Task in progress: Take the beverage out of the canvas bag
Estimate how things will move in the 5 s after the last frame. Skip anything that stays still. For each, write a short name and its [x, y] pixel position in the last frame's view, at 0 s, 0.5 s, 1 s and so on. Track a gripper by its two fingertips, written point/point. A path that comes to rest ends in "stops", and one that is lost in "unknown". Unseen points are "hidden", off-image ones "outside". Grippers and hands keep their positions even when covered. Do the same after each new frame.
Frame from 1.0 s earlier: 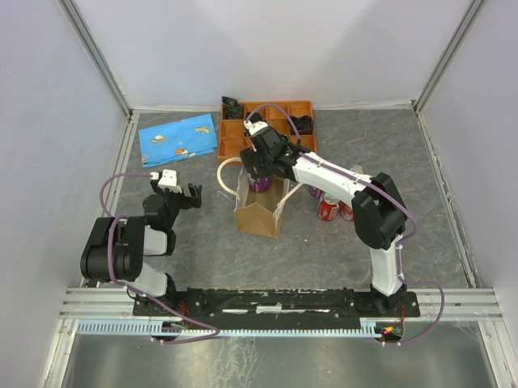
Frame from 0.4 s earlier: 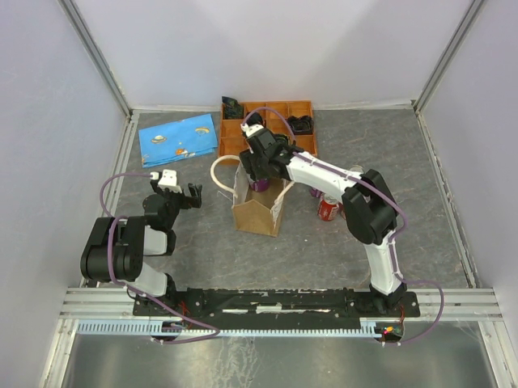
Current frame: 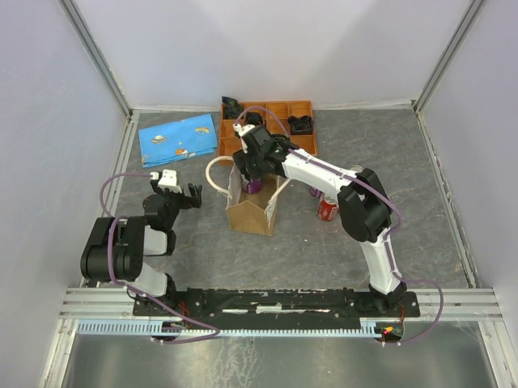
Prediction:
purple soda can: [253, 181] [248, 171] [264, 139] hidden [301, 188] [298, 201] stops
robot's right gripper: [243, 179]/[259, 171] [236, 180]/[251, 169] [258, 142]/[278, 129] [317, 156]/[340, 150] [298, 186]/[318, 179] [291, 200]/[310, 193] [290, 199]/[308, 193] [292, 194]/[315, 187] [304, 175]/[332, 167] [384, 154]/[414, 164] [427, 170]/[450, 191]

